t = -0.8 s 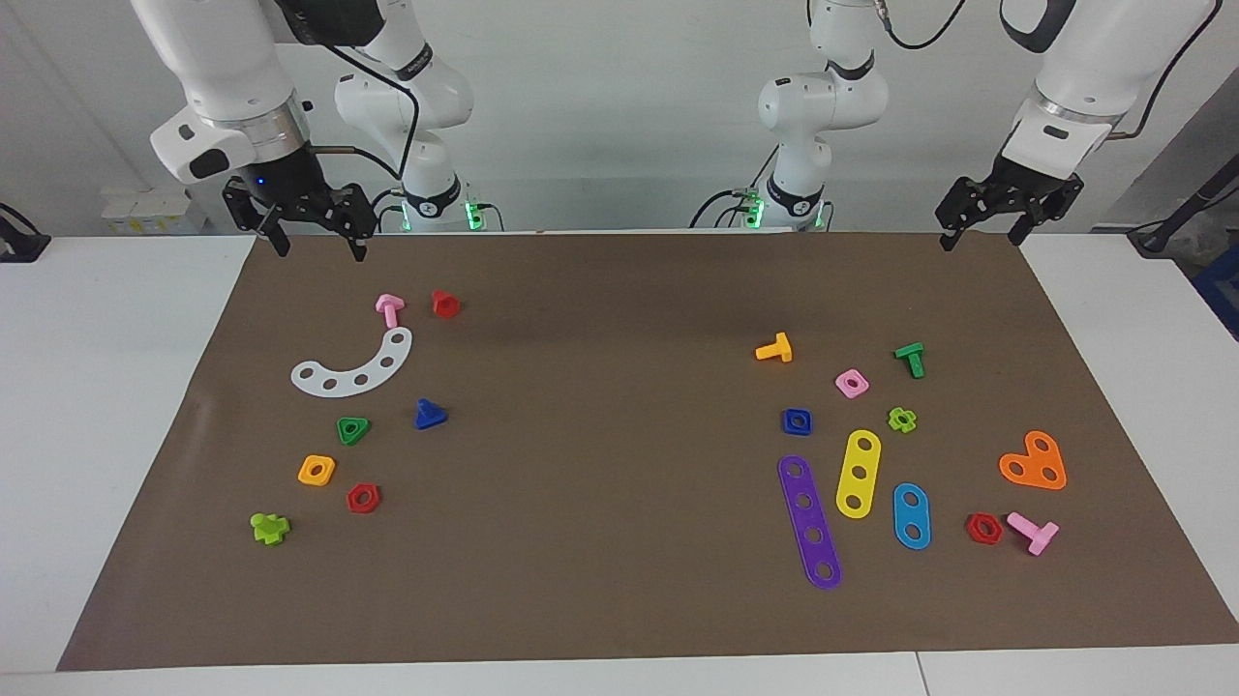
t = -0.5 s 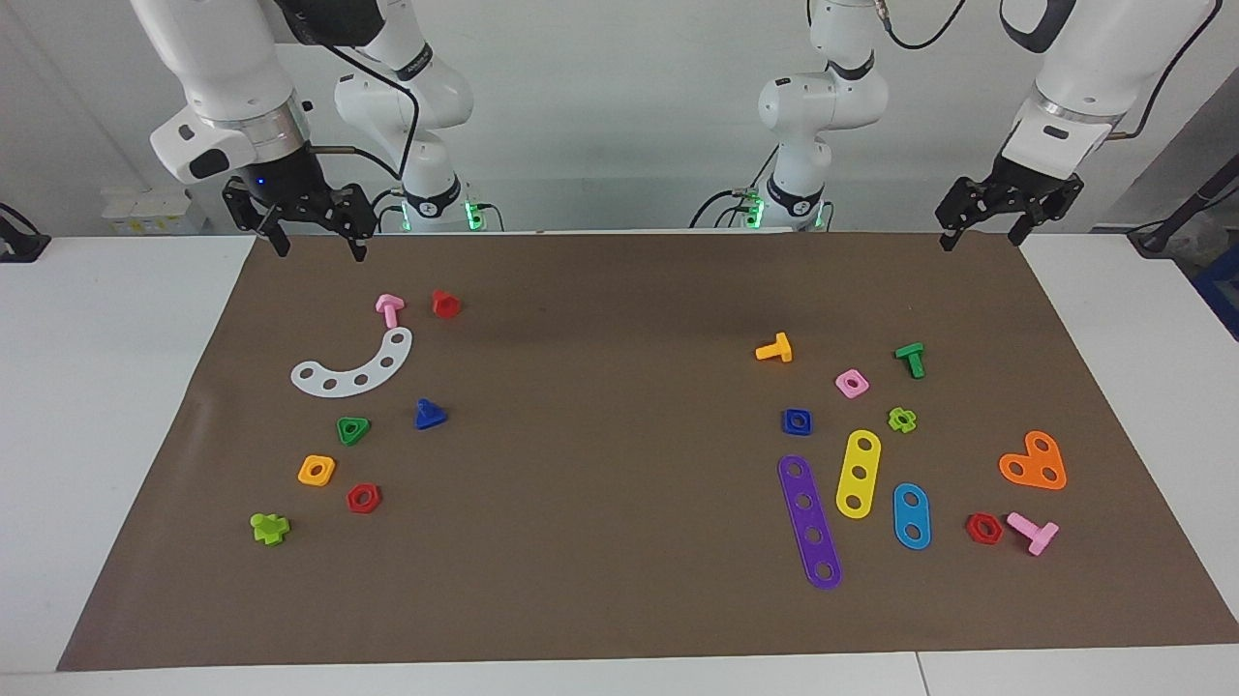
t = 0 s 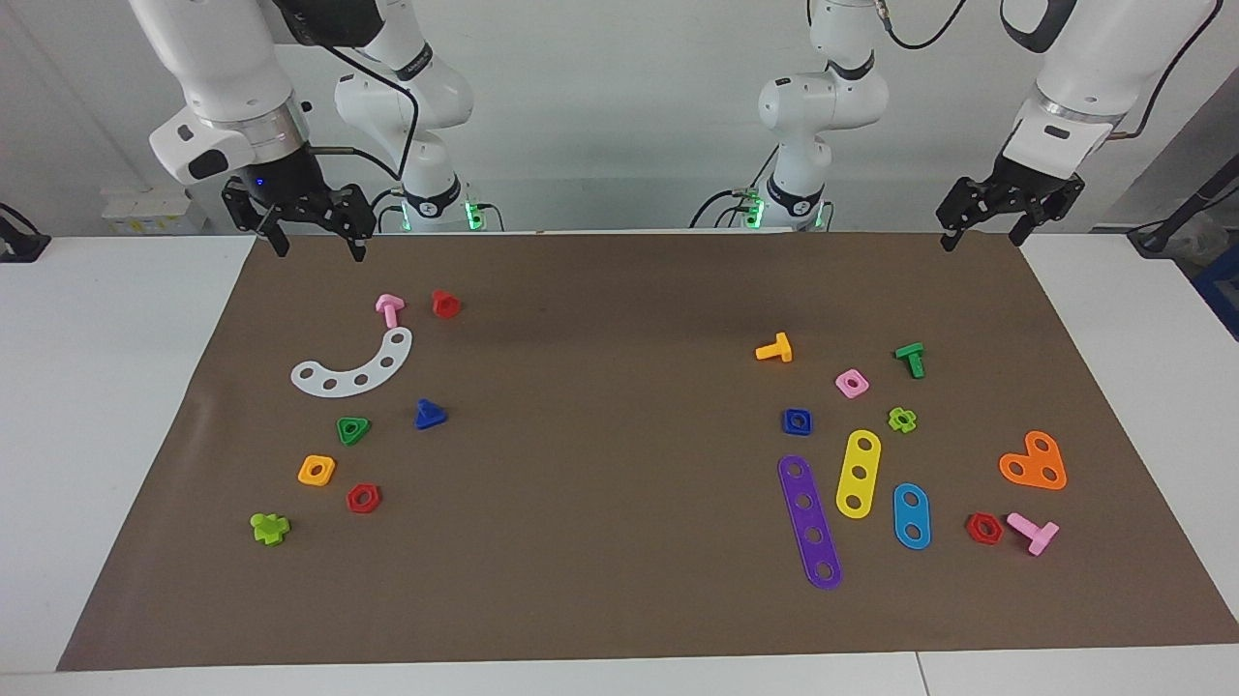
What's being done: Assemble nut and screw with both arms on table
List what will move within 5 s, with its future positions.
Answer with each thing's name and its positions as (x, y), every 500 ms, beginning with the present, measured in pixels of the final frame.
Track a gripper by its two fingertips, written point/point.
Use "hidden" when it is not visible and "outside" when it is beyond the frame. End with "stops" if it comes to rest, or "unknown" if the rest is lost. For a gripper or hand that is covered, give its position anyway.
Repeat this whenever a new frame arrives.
blue triangular-head screw: (430, 414) (430, 414) (430, 414) (430, 414) (430, 414) (430, 414) (479, 407) (560, 384) (605, 372) stops
blue square nut: (796, 421) (796, 421) (796, 421) (796, 421) (796, 421) (796, 421) (796, 412) (816, 400) (809, 395) (755, 389) (683, 371)
robot's left gripper: (954, 244)/(1018, 238) (939, 267)/(1000, 262) (875, 335)/(933, 336) (830, 392)/(885, 400) (783, 410)/(834, 421) (773, 416)/(818, 426) (783, 408)/(809, 413) (806, 394)/(833, 393) (801, 395)/(825, 388) (745, 396)/(767, 385) (663, 374)/(685, 365)
robot's right gripper: (285, 251)/(357, 256) (304, 294)/(372, 298) (337, 338)/(399, 338) (391, 388)/(439, 385) (404, 406)/(444, 401) (409, 409)/(435, 405) (449, 408)/(460, 407) (558, 375)/(569, 375) (604, 362)/(614, 362) (584, 363)/(625, 365) (469, 329)/(527, 337)

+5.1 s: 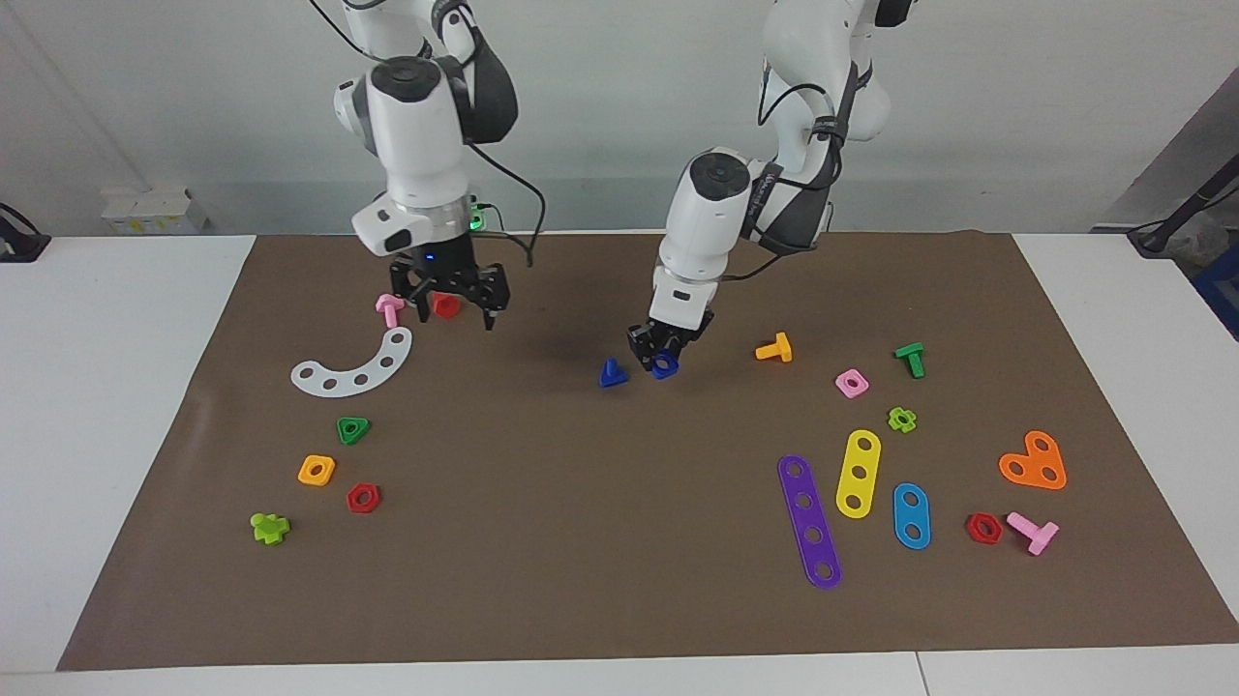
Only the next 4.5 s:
blue square nut: (662, 365) (621, 359) (615, 360) (618, 363) (618, 363) (615, 361) stops
robot's left gripper: (639, 365)/(661, 356) (592, 359)/(614, 351) (600, 364)/(622, 356) (604, 369)/(626, 362) (603, 369)/(626, 361) (601, 368)/(624, 360) (597, 361)/(619, 353) (592, 368)/(616, 360) (614, 373)/(650, 357) (740, 317)/(781, 306)
robot's right gripper: (418, 318)/(478, 326) (295, 291)/(362, 299) (256, 273)/(325, 280) (276, 267)/(346, 270) stops

